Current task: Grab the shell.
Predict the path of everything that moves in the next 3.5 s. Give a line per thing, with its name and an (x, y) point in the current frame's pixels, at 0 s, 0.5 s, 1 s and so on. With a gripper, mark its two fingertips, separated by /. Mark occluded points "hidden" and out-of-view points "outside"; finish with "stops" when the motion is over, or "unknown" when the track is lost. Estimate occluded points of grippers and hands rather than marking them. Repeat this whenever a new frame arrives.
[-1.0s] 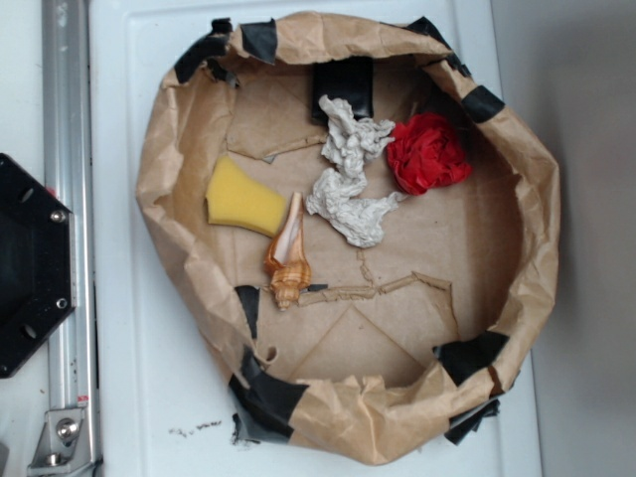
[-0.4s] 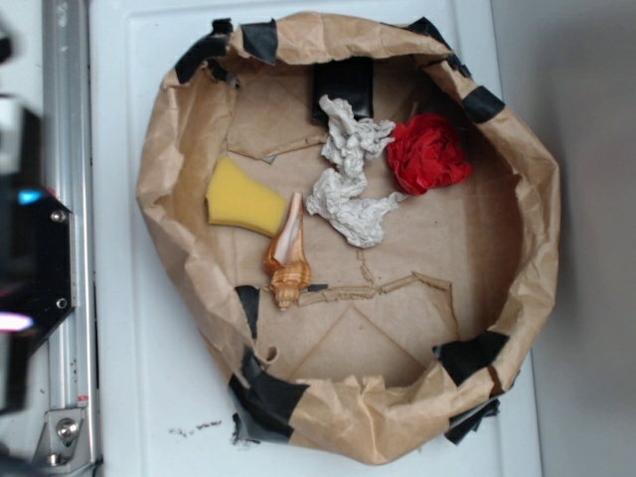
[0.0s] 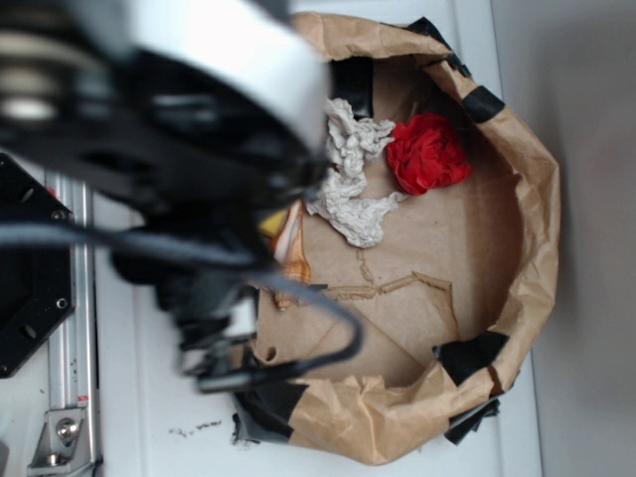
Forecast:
black robot gripper: (134, 273)/(224, 224) (192, 315)/(273, 257) (230, 290)/(303, 234) (253, 251)/(320, 200) (261, 250)/(318, 209) (266, 258)/(311, 229) (288, 259)/(326, 237) (334, 252)/(373, 228)

